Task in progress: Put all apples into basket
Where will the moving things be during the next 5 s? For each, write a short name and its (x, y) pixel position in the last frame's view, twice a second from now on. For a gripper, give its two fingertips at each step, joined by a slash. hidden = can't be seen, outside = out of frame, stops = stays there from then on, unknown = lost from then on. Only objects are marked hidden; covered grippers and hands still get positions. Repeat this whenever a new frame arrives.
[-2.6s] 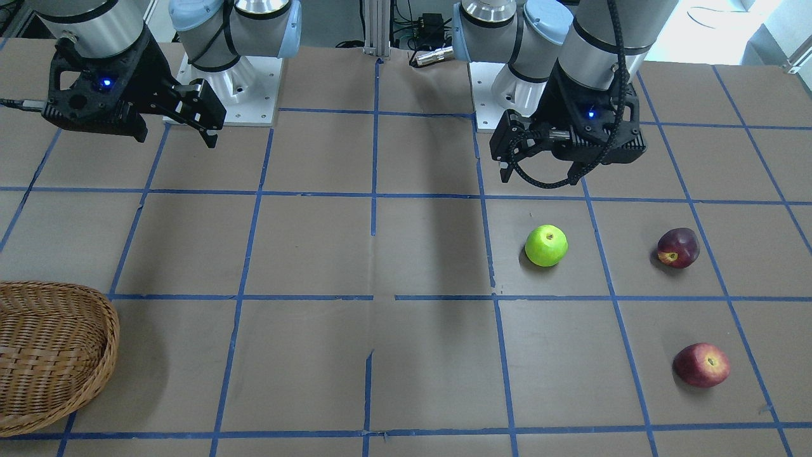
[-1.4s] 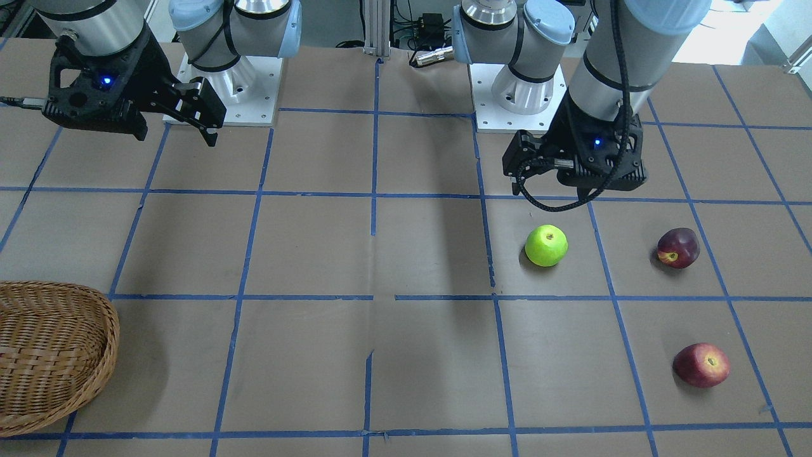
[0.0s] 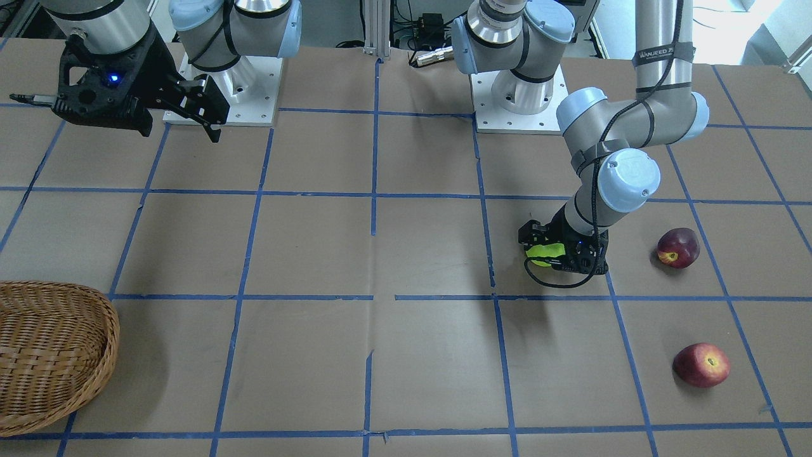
green apple: (546, 245) (546, 245) (507, 261) (464, 272) (419, 276) (374, 281) (367, 282) stops
robot's left gripper: (567, 252)/(526, 247) (561, 253)/(524, 249) (520, 268)/(481, 271) (419, 273)/(379, 280) (387, 282)/(346, 289) (429, 277)/(380, 283) (556, 260)/(504, 258) (635, 248)/(586, 238) (692, 248)/(649, 228) (703, 247)/(664, 222) (694, 256)/(658, 232)
robot's right gripper: (216, 138)/(152, 132) (216, 138)/(152, 132) (206, 139)/(141, 131) (205, 147)/(141, 138) (206, 159)/(141, 151) (212, 187)/(148, 178) (285, 226)/(228, 219) (356, 253)/(305, 245) (382, 280)/(336, 271) (385, 286)/(341, 277) (388, 286)/(346, 278)

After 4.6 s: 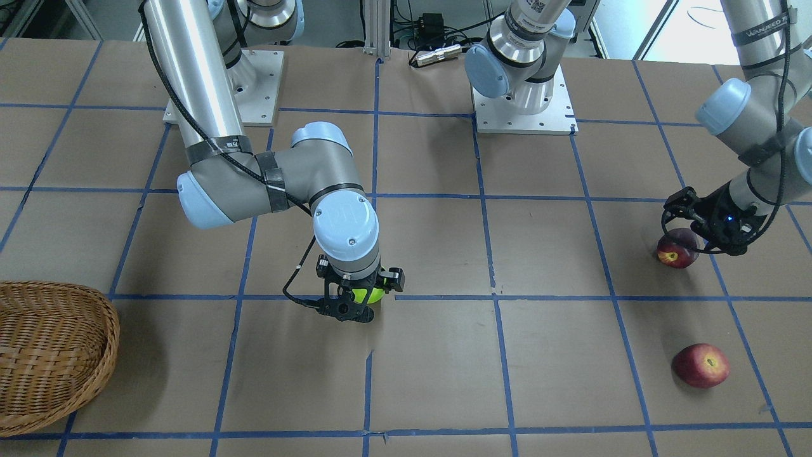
green apple: (367, 282) (367, 282) (316, 284) (186, 296) (69, 307) hidden hidden hidden hidden hidden hidden
dark purple apple: (678, 248) (678, 248) (670, 252) (608, 259) (531, 267) (443, 274) (379, 279) stops
robot's left gripper: (700, 248)/(662, 224) (693, 258)/(659, 236) (687, 260)/(655, 243) (621, 265)/(586, 253) (503, 270)/(466, 264) (423, 269)/(385, 270) (399, 276)/(363, 279) (392, 274)/(345, 276) (453, 280)/(402, 283) (587, 304)/(534, 300) (697, 320)/(644, 313)
robot's right gripper: (387, 286)/(343, 277) (386, 285)/(348, 278) (352, 284)/(308, 277) (192, 310)/(141, 302) (29, 309)/outside outside outside outside (51, 321)/outside (262, 299)/(203, 303) (376, 273)/(325, 275)

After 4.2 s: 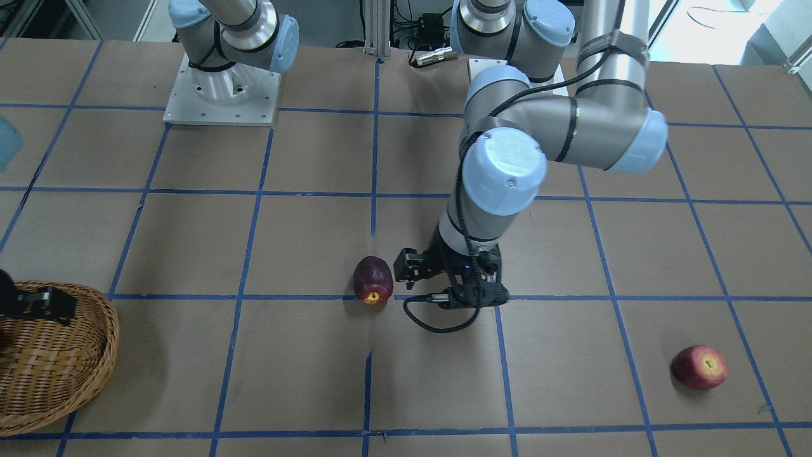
dark purple apple: (373, 279) (373, 279) (373, 279) (372, 281) (367, 285) (362, 290) (315, 300) (160, 322) (43, 337) (13, 344) (12, 343)
red apple: (700, 366) (699, 367) (698, 368) (698, 370) (700, 370) (702, 370) (695, 365) (666, 344) (546, 316) (420, 289) (382, 281)
robot's left gripper: (504, 289)/(452, 290) (640, 310)/(588, 305) (725, 335)/(671, 327) (749, 378)/(693, 367) (729, 385)/(678, 373) (730, 377)/(680, 367) (718, 377)/(677, 368) (679, 352)/(641, 343) (563, 319)/(525, 320) (435, 286)/(397, 292) (392, 278)/(355, 282)
robot's right gripper: (143, 315)/(77, 318) (329, 284)/(274, 288) (388, 269)/(339, 270) (392, 265)/(345, 266) (396, 276)/(351, 277) (393, 285)/(355, 285) (354, 300)/(312, 297) (185, 333)/(136, 326) (56, 344)/(3, 341) (31, 356)/outside (32, 346)/outside

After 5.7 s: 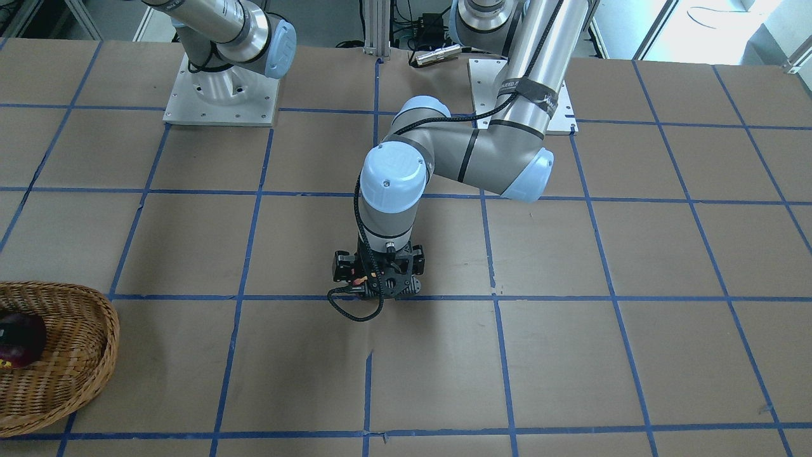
red apple: (369, 279) (369, 279) (369, 279) (369, 279) (369, 279) (369, 279) (369, 279) (360, 285) (300, 312) (154, 332) (40, 347)
robot's left gripper: (403, 276)/(354, 280) (450, 226)/(397, 227) (523, 178)/(467, 176) (557, 159)/(498, 157) stops
robot's right gripper: (30, 330)/outside (144, 311)/(82, 306) (304, 288)/(247, 281) (369, 282)/(319, 276) (387, 283)/(340, 277) (387, 281)/(343, 276) (389, 279)/(349, 273) (379, 290)/(342, 283) (258, 334)/(215, 321) (105, 342)/(56, 335) (63, 349)/(16, 345)

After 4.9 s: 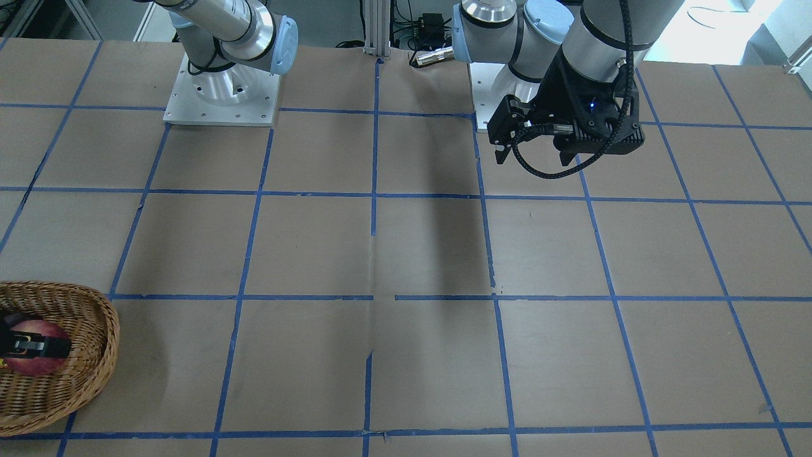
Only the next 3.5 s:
red apple: (37, 348) (51, 346) (54, 347) stops
robot's right gripper: (64, 348)/(17, 344) (77, 345)/(33, 341) (78, 339)/(24, 336) (68, 299)/(4, 296) (114, 212)/(46, 203) (204, 159)/(141, 148) (217, 149)/(154, 137) (217, 151)/(153, 143)

